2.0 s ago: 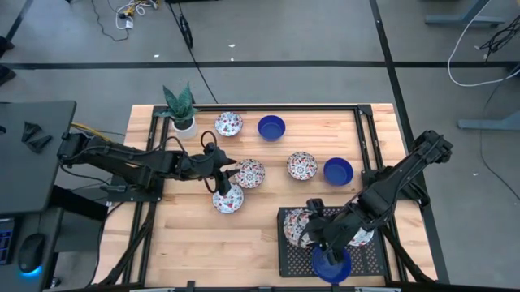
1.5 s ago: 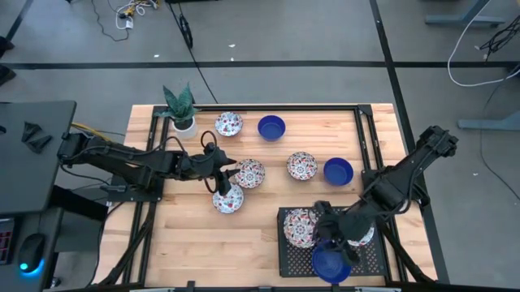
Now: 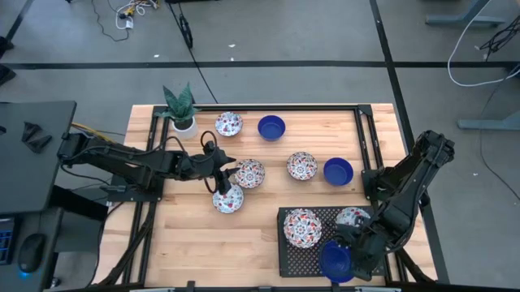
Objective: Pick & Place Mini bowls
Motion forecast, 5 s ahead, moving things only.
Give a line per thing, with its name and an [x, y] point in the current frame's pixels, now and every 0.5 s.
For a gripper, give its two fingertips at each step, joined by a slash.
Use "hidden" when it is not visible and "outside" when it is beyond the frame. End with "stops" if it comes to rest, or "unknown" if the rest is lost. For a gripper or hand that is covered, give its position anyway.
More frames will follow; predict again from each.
robot's right gripper: [353, 259]/[353, 259] [331, 264]/[331, 264] [327, 268]/[327, 268] [318, 265]/[318, 265] [318, 262]/[318, 262] [293, 195]/[293, 195] [307, 153]/[308, 151] [337, 162]/[343, 156] stops

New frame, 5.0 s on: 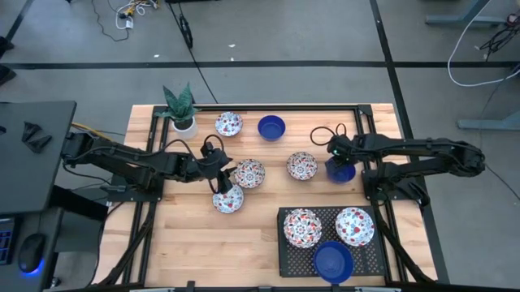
small blue bowl: [340, 170] [341, 170] [341, 170] [342, 170] [338, 170] [330, 167] [329, 153] [329, 144] [328, 210] [339, 268] [338, 265]
robot's right gripper: [335, 161]/[344, 157] [338, 161]/[346, 157] [337, 161]/[343, 158] [336, 160]/[343, 156] [335, 162]/[342, 158] [339, 159]/[340, 159] [343, 145]/[343, 145] [338, 126]/[338, 126] [328, 196]/[328, 196] [335, 245]/[335, 245] [335, 243]/[335, 243]

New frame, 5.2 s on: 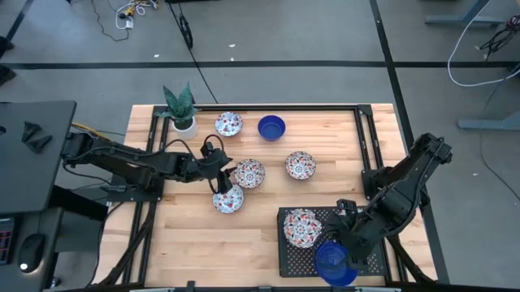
robot's left gripper: [233, 160]/[236, 168] [233, 160]/[236, 168] [233, 160]/[236, 168] [233, 160]/[236, 168] [233, 161]/[236, 168] [232, 161]/[236, 168] [216, 152]/[222, 158] [222, 132]/[226, 139] [229, 132]/[232, 142] [229, 135]/[230, 140] [231, 138]/[231, 141]
robot's right gripper: [335, 244]/[335, 243] [338, 245]/[338, 244] [334, 243]/[334, 239] [327, 247]/[326, 241] [281, 220]/[280, 216] [265, 143]/[266, 140] [271, 143]/[274, 139] [272, 160]/[273, 156] [272, 164]/[273, 159] stops

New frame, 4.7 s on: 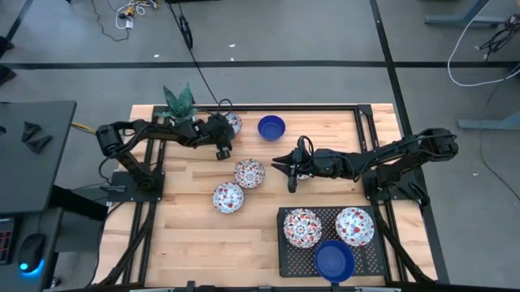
small white floral bowl: [229, 124] [235, 131] [247, 148] [260, 167] [261, 168] [263, 170] [268, 167] [275, 161] [297, 176] [324, 197] [350, 217]
robot's left gripper: [229, 136]/[230, 140] [233, 143]/[233, 143] [248, 165]/[248, 166] [257, 185]/[256, 185] [258, 185]/[257, 186] [259, 185]/[258, 186] [262, 183]/[261, 185] [266, 170]/[263, 181] [254, 161]/[253, 171] stops
robot's right gripper: [272, 164]/[273, 160] [272, 165]/[273, 160] [267, 173]/[267, 167] [274, 185]/[271, 175] [272, 186]/[269, 178] [272, 185]/[270, 181] [273, 182]/[272, 182] [276, 178]/[276, 178] [314, 206]/[314, 206] [354, 230]/[354, 230] [356, 238]/[356, 238]

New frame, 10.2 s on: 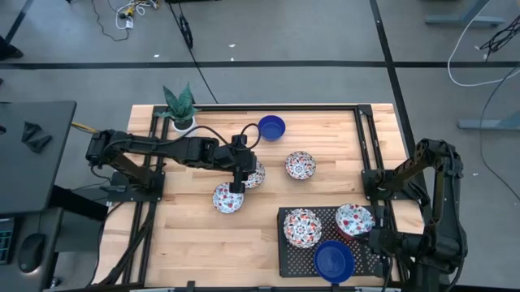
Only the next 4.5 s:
robot's left gripper: [255, 161]/[255, 171] [255, 161]/[255, 171] [255, 161]/[255, 171] [256, 165]/[257, 174] [227, 155]/[231, 164] [215, 158]/[219, 165] stops
robot's right gripper: [354, 238]/[355, 236] [353, 246]/[353, 245] [342, 233]/[342, 233] [312, 230]/[312, 230] [261, 205]/[261, 205] [254, 133]/[255, 131] [260, 143]/[261, 135] [267, 142]/[268, 135] stops

